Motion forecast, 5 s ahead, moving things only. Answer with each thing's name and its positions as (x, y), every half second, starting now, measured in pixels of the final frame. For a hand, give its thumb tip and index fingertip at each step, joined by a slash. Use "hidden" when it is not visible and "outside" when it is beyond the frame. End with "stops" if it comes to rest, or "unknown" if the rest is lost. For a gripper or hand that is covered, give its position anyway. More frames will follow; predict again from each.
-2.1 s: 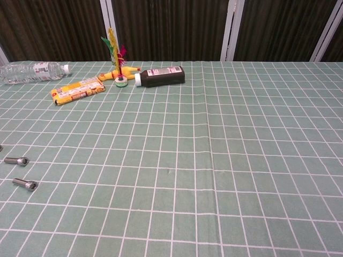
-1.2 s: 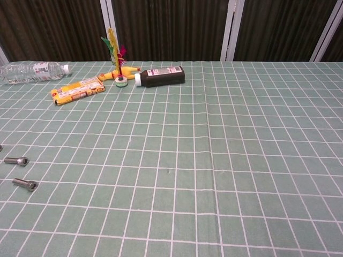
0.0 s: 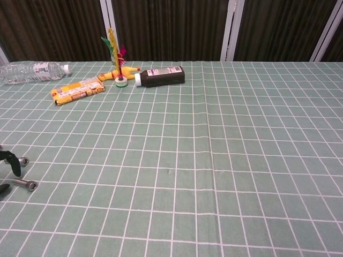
silver socket-head bolt: (17, 161) (17, 161) (17, 161) (17, 161) (17, 161) (17, 161) (17, 161) (16, 161) (16, 160) (18, 158) (19, 154)
left robot hand: (9, 185)/(18, 176) (14, 185)/(21, 178) (14, 182)/(19, 176) (12, 176)/(17, 171) (17, 174)/(23, 169) (18, 177)/(30, 168) outside (2, 163)/(11, 155) (4, 164)/(10, 156) (6, 164)/(8, 157) (6, 155)/(7, 150)

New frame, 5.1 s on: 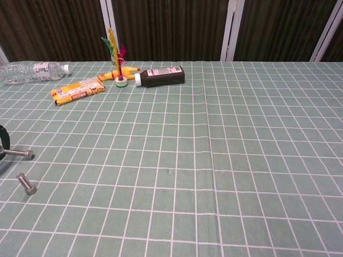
silver socket-head bolt: (19, 153) (26, 152) stops
silver socket-head bolt: (1, 148) (1, 148) (1, 148) (1, 148) (1, 148) (1, 148) (1, 146) (2, 142) (4, 141) (6, 144) (8, 142)
left robot hand: (5, 154)/(6, 149) (12, 148)/(16, 143) (10, 145)/(16, 136) (0, 143)/(6, 131) outside outside outside outside outside (0, 141)/(0, 136) (1, 140)/(2, 135)

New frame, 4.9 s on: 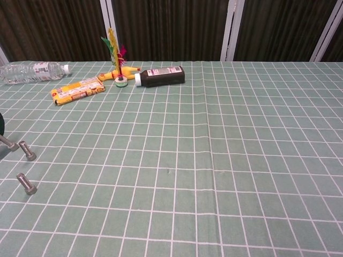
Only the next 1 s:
left robot hand: (0, 140)/(2, 135) (3, 139)/(5, 134) (3, 139)/(10, 131)

